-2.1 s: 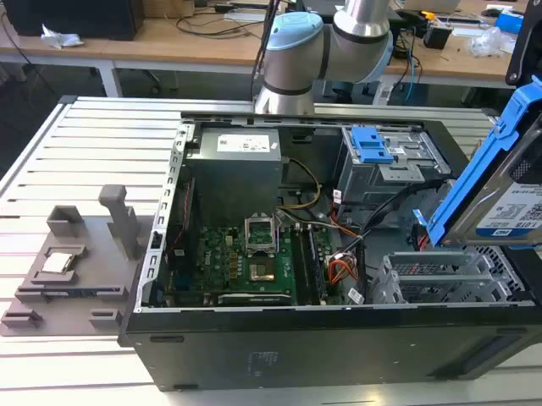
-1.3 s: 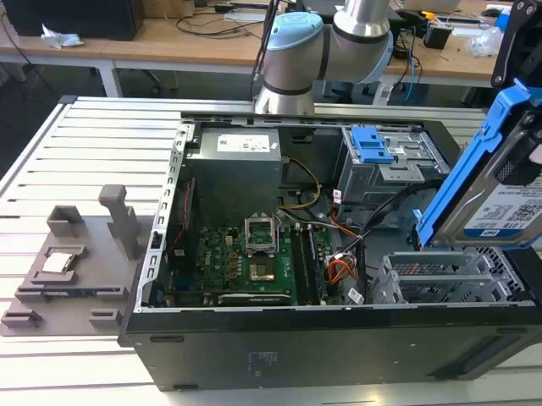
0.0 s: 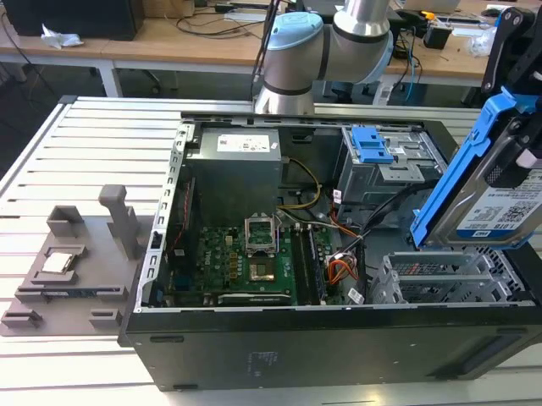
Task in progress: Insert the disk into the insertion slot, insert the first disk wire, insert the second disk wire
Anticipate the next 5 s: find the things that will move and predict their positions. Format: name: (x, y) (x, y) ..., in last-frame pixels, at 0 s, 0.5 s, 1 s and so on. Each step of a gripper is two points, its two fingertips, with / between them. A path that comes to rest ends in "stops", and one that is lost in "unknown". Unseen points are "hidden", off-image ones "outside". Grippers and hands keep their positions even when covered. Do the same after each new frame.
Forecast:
hard disk in blue caddy: (511, 178) (510, 181) (507, 184) (504, 188) (502, 191) (499, 194) (496, 198) (494, 200) (492, 200) (488, 196) (487, 198)
gripper: (486, 155)/(503, 177) (484, 159)/(501, 180) (481, 162)/(498, 184) (479, 166)/(495, 188) (476, 169)/(492, 191) (474, 172)/(490, 194) (472, 176)/(487, 198) (468, 180)/(483, 202) (466, 180)/(480, 202) (461, 176)/(475, 197) (460, 178)/(474, 199)

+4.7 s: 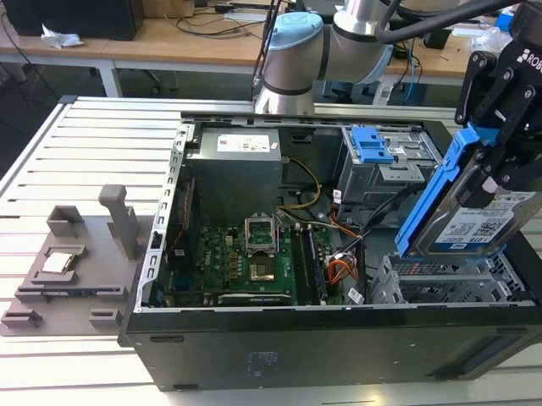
hard disk in blue caddy: (488, 197) (487, 199) (485, 201) (484, 204) (482, 208) (481, 212) (479, 217) (475, 222) (467, 232) (459, 240) (452, 247)
gripper: (461, 177)/(475, 197) (460, 178)/(473, 199) (459, 180)/(472, 201) (456, 184)/(469, 205) (455, 188)/(468, 209) (455, 191)/(469, 212) (455, 196)/(468, 217) (452, 201)/(465, 222) (447, 209)/(460, 230) (441, 219)/(452, 240) (435, 228)/(446, 249)

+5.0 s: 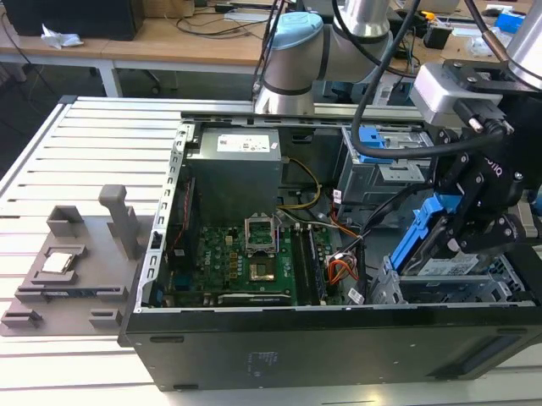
hard disk in blue caddy: (452, 247) (444, 260) (435, 272) (429, 282) stops
gripper: (435, 228)/(446, 249) (435, 228)/(446, 249) (434, 227)/(446, 250) (439, 237)/(440, 240) (440, 239)/(440, 239) (452, 237)/(452, 238) (458, 237)/(458, 237) (454, 242)/(455, 243) (450, 248)/(450, 249) stops

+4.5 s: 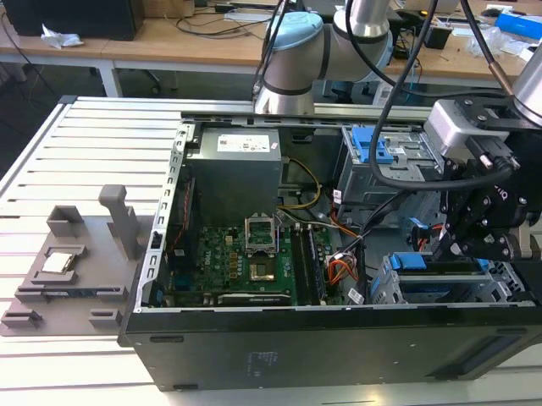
gripper: (448, 251)/(449, 251) (448, 251)/(448, 251) (448, 251)/(448, 251) (448, 251)/(448, 251) (445, 245)/(451, 257) (442, 239)/(455, 263) (445, 234)/(458, 258) (447, 231)/(460, 255) (447, 229)/(460, 252) (449, 223)/(462, 246) (452, 215)/(465, 237)

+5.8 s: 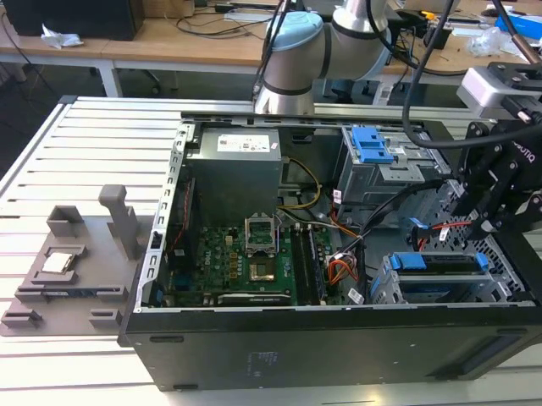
gripper: (462, 210)/(476, 231) (468, 208)/(482, 229) (473, 208)/(488, 228) (474, 209)/(490, 229) (478, 211)/(495, 231) (480, 213)/(498, 233) (481, 214)/(497, 233) (487, 221)/(490, 226) (486, 221)/(490, 226) (490, 216)/(494, 221) (493, 213)/(497, 217)

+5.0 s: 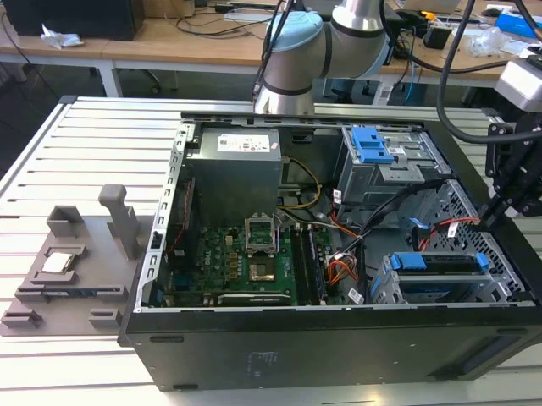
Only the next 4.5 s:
red and black disk power wire: (451, 224) (445, 224) (434, 222) (428, 223) (425, 225) (426, 228) (427, 231) (427, 233) stops
gripper: (493, 213)/(497, 217) (487, 213)/(491, 218) (471, 214)/(475, 218) (464, 214)/(467, 218) (454, 214)/(458, 219) (454, 219)/(457, 223) (459, 228)/(462, 233) (461, 233)/(464, 238) stops

